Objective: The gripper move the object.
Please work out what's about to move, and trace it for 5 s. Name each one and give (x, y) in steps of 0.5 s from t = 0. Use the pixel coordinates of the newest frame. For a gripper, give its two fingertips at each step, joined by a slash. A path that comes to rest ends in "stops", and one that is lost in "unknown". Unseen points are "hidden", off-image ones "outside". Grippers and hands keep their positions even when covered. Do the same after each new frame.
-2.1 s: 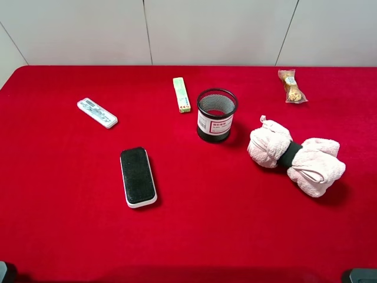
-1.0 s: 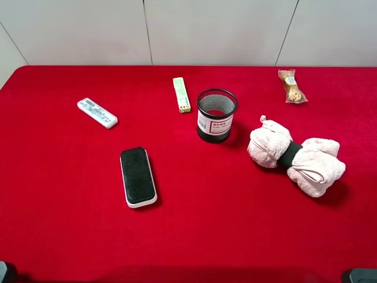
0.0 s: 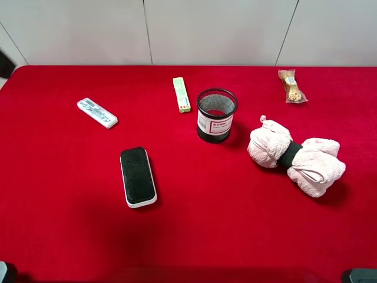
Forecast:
black robot gripper: (9, 77)/(14, 67) (79, 56)/(85, 48) (142, 63)/(148, 57) (200, 100)/(205, 94) (225, 131)/(232, 120) (232, 136)/(239, 120) (234, 136)/(239, 120) (226, 136)/(232, 118) (219, 136)/(225, 116) (217, 133)/(221, 123) (216, 132)/(218, 124)

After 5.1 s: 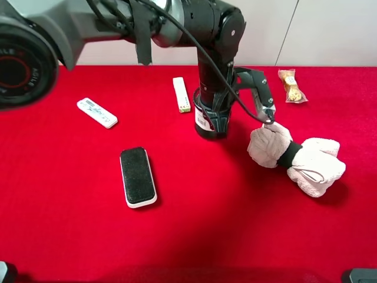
black mesh pen holder with white label: (213, 111) (201, 91) (196, 65) (165, 83) (123, 110) (85, 143) (71, 163) (72, 176) (73, 183) (75, 182) (77, 181)
black robot gripper: (216, 131)/(218, 124) (208, 110)/(211, 104) (211, 85)/(213, 78) (182, 105)/(185, 97) (142, 132)/(144, 124) (106, 164)/(108, 156) (93, 185)/(95, 177) (93, 200)/(94, 191) (94, 208)/(95, 199) (95, 207)/(96, 197) (96, 205)/(98, 195)

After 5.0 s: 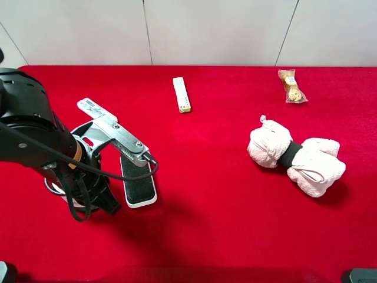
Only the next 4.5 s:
black robot gripper: (96, 205)/(98, 195) (98, 203)/(103, 187) (115, 193)/(121, 176) (109, 172)/(115, 153) outside outside outside outside outside outside

